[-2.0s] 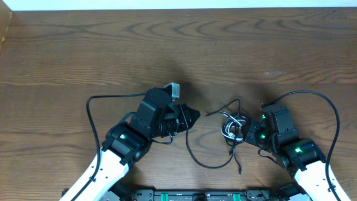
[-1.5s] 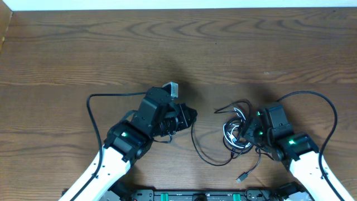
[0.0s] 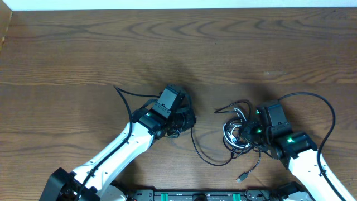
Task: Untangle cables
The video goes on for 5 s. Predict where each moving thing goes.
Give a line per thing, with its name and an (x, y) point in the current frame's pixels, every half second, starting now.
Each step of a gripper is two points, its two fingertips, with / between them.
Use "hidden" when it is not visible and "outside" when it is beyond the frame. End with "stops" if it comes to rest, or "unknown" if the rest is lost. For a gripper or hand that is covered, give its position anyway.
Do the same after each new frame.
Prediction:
white cable: (235, 133) (235, 133) (235, 133) (235, 133) (235, 133) (229, 127) (221, 119) (212, 111) (213, 113) (215, 116) (216, 117)
black cable bundle: (233, 138) (233, 138) (233, 138) (233, 138) (233, 138) (227, 132) (219, 125) (212, 117) (212, 118) (213, 121) (214, 121)
robot's left gripper: (194, 121)/(195, 120) (188, 116)/(189, 116) (181, 111)/(182, 110) (185, 114)/(186, 114) (181, 121)/(190, 116) (180, 123)/(190, 117) (173, 114)/(183, 110) (182, 114)/(192, 112) (190, 116)/(202, 111) (186, 115)/(198, 108) (182, 114)/(195, 108)
robot's right gripper: (241, 130)/(243, 131) (236, 126)/(247, 134) (233, 121)/(253, 138) (232, 126)/(252, 144) (230, 129)/(250, 145) (233, 125)/(234, 125) (209, 100)/(209, 100) (215, 107)/(215, 107) (216, 111)/(216, 111) (213, 123)/(233, 124) (215, 110)/(225, 104)

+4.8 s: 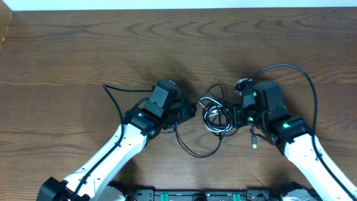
white cable: (216, 117) (216, 117) (216, 116) (216, 115) (220, 107) (221, 113) (221, 114) (219, 113) (190, 106) (185, 106) (190, 108)
black cable bundle: (214, 121) (214, 121) (214, 121) (214, 120) (215, 113) (216, 118) (218, 119) (216, 119) (190, 115) (181, 113) (187, 113)
robot's left gripper: (183, 114)/(195, 108) (182, 115)/(194, 109) (180, 115)/(193, 108) (180, 115)/(193, 108) (186, 114)/(199, 107) (204, 120)/(213, 118) (206, 126)/(207, 126) (187, 119)/(187, 119) (171, 88)/(172, 87) (186, 71)/(186, 71) (189, 60)/(190, 60)
robot's right gripper: (222, 109)/(233, 106) (213, 108)/(220, 102) (214, 103)/(220, 98) (216, 105)/(216, 105) (225, 99)/(225, 99) (222, 100)/(222, 100) (222, 100)/(222, 100) (260, 106)/(260, 106) (256, 117)/(272, 120) (214, 112)/(233, 112) (185, 112)/(203, 113)

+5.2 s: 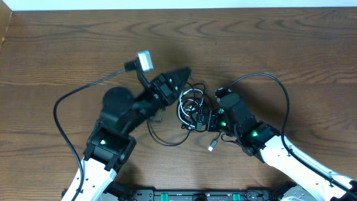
white cable: (190, 108) (194, 108) (194, 108) (185, 104) (176, 100) (173, 97) (170, 93) (167, 89) (153, 87) (133, 87) (85, 100)
black cable bundle: (189, 113) (192, 113) (192, 113) (185, 113) (177, 113) (196, 109) (215, 104) (234, 99) (245, 102) (256, 105) (263, 107)
robot's left gripper: (189, 71)/(190, 70) (176, 104)/(190, 96) (183, 105)/(184, 104) (184, 88)/(185, 88) (184, 81)/(185, 81) (185, 74)/(185, 74) (134, 60)/(135, 59) (115, 68)/(115, 68) (90, 49)/(90, 48) (75, 60)/(75, 59) (87, 71)/(87, 71)
robot's right gripper: (191, 113)/(213, 115) (234, 110)/(260, 118) (244, 117)/(270, 126) (215, 119)/(239, 123) (175, 112)/(196, 110) (208, 104)/(231, 112) (253, 98)/(275, 113) (253, 94)/(275, 109) (281, 100)/(303, 118) (284, 103)/(306, 122) (290, 105)/(309, 126)

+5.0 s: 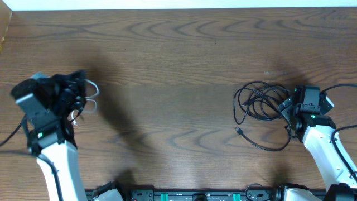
white cable: (85, 100) (126, 87) (127, 93) (72, 105) (51, 103) (71, 90) (56, 104) (55, 107) (53, 110) stops
black cable bundle: (263, 107) (262, 107) (262, 107) (262, 107) (262, 107) (262, 107) (262, 107) (253, 105) (245, 104) (233, 106) (230, 108)
robot's left gripper: (87, 71)/(87, 71) (134, 54)/(134, 53) (121, 64)/(122, 64) (35, 84)/(35, 83) (10, 83)/(10, 81) (57, 76)/(58, 75) (34, 92)/(34, 88) (39, 124)/(27, 99) (109, 86)/(109, 64) (147, 83)/(159, 69) (173, 98)/(192, 91)
robot's right gripper: (290, 105)/(309, 126) (288, 105)/(306, 126) (286, 104)/(304, 125) (283, 104)/(302, 125) (279, 105)/(297, 125) (278, 105)/(296, 124) (278, 105)/(296, 124) (277, 105)/(296, 124) (264, 107)/(268, 110) (227, 108)/(227, 108) (243, 115)/(266, 120)

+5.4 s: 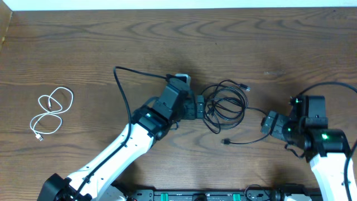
black cable bundle: (229, 109) (229, 109) (228, 109) (221, 107) (211, 110) (214, 106) (219, 107) (232, 111) (237, 113) (228, 116) (219, 125)
robot's left gripper: (180, 101)/(205, 102) (202, 112)/(217, 110) (210, 107)/(211, 106) (210, 100)/(211, 100) (207, 100)/(208, 100) (210, 94)/(211, 95) (151, 80)/(152, 80) (128, 74)/(129, 74) (84, 81)/(85, 80) (70, 66)/(70, 65) (87, 52)/(87, 51)
robot's right gripper: (264, 121)/(291, 131) (266, 127)/(293, 139) (264, 129)/(291, 142) (246, 125)/(267, 133) (218, 114)/(238, 119) (211, 114)/(233, 124) (250, 108)/(270, 124) (288, 119)/(308, 142) (302, 122)/(318, 147) (323, 132)/(336, 160) (304, 114)/(321, 136)

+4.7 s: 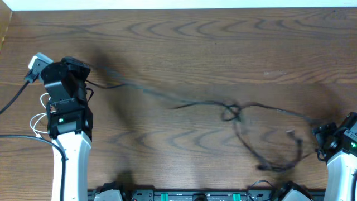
black cable bundle: (223, 117) (216, 130) (216, 133) (205, 135) (205, 135) (197, 115) (200, 104) (212, 104) (215, 102) (205, 110) (208, 112)
robot's left gripper: (69, 59)/(69, 58) (112, 55)/(113, 54) (153, 80)/(168, 70) (188, 105)/(209, 111) (204, 121)/(210, 123) (198, 99)/(199, 99) (192, 89)/(193, 89) (206, 95)/(207, 96) (212, 100)/(213, 101) (203, 98)/(204, 98) (206, 103)/(206, 103)
robot's right gripper: (325, 133)/(338, 161) (279, 107)/(297, 123) (255, 118)/(274, 130) (260, 123)/(280, 137) (262, 124)/(283, 139) (262, 125)/(283, 140) (243, 126)/(259, 129) (218, 111)/(233, 108) (216, 104)/(234, 111) (246, 109)/(267, 124) (233, 116)/(236, 118)

